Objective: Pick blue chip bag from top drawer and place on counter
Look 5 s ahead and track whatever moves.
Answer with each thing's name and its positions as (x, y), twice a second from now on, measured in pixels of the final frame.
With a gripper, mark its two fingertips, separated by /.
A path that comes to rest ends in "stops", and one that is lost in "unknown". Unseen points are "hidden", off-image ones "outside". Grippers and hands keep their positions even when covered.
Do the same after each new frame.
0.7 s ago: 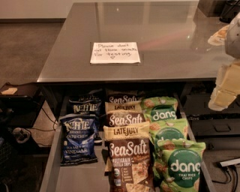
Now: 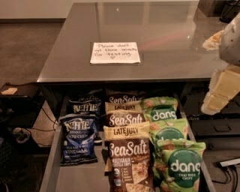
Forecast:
robot gripper: (208, 112)/(204, 45) (180, 120)/(181, 57) (153, 128)/(158, 68) (131, 135)/(139, 77) (121, 139)/(128, 82) (111, 146)/(112, 87) (95, 153)/(93, 95) (83, 157)/(81, 102) (81, 158)/(77, 105) (80, 157)/(75, 107) (82, 154)/(75, 107)

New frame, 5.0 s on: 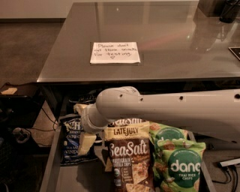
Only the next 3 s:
blue Kettle chip bag: (78, 140) (78, 140) (78, 140) (77, 144) (76, 140) (76, 131) (76, 122)
robot gripper: (82, 154)/(75, 107) (82, 151)/(76, 109) (83, 148)/(78, 112) (78, 139)/(76, 121) (76, 130)/(75, 119) (75, 122)/(74, 112) (74, 113)/(73, 105)

